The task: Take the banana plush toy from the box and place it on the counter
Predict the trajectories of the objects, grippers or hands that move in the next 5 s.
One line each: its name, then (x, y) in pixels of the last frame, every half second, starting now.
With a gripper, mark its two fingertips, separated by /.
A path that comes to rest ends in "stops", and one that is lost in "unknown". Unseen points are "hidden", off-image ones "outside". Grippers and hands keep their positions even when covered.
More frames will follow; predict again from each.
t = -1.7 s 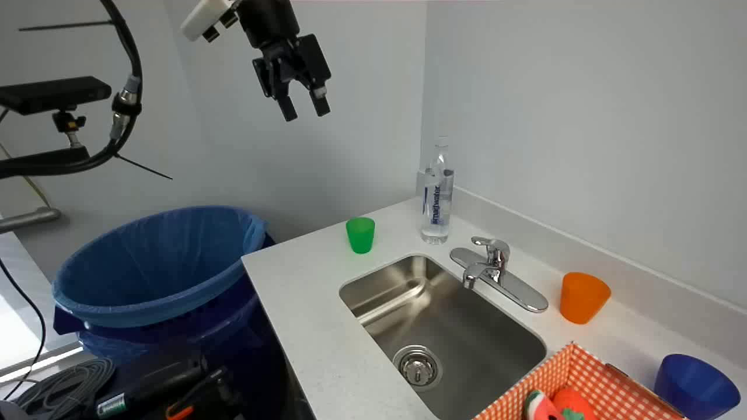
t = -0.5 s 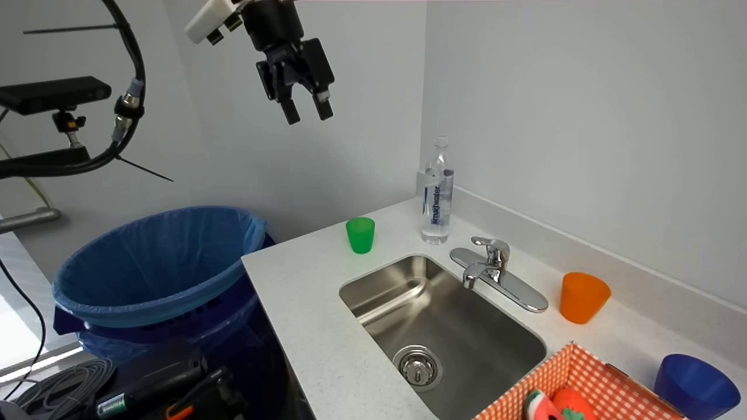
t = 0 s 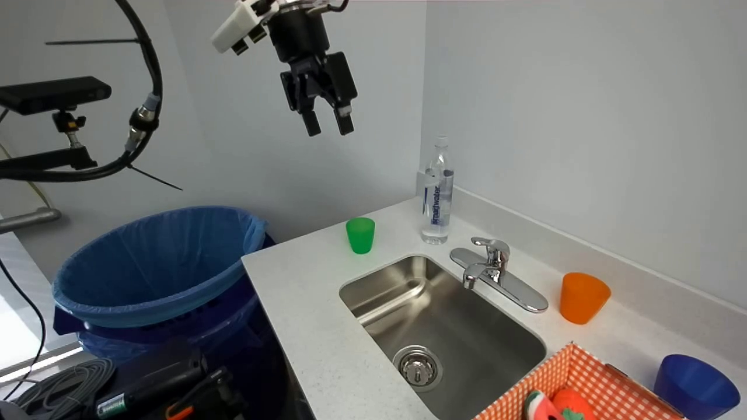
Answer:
black robot gripper: (314, 134)/(347, 132) (353, 167)/(384, 174) (395, 208)/(425, 230) (429, 243)/(458, 278) (443, 265)/(472, 309) (465, 289)/(494, 340) (513, 320)/(545, 369) (560, 352)/(597, 398) (595, 376)/(635, 419) outside outside

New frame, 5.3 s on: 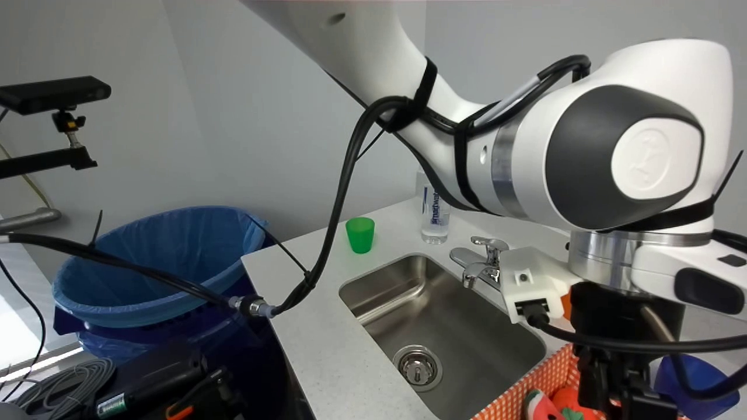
banana plush toy: hidden hidden hidden hidden hidden hidden hidden hidden (477, 346) (431, 371) (389, 376)
orange checkered box: (577, 396) (577, 396) (577, 396) (577, 396) (585, 399) (591, 401) stops
red strawberry plush toy: (572, 407) (572, 407) (572, 407) (573, 407) (584, 411) (593, 412) stops
black robot gripper: outside outside outside outside outside outside outside outside (461, 336)/(474, 343) (415, 359)/(427, 367) (372, 365)/(384, 373)

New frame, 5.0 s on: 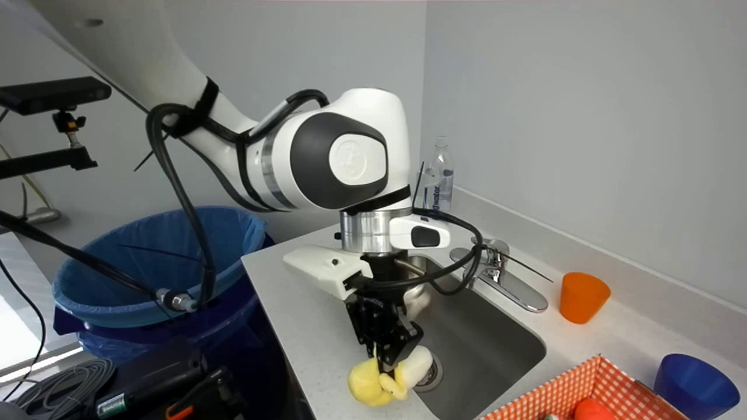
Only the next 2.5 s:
banana plush toy: (389, 376) (361, 368) (360, 360) (364, 376) (368, 391) (371, 404)
black robot gripper: (372, 365)/(384, 373) (346, 359)/(357, 367) (347, 352)/(358, 359) (345, 355)/(366, 366) (344, 358)/(374, 372) (343, 360)/(381, 377)

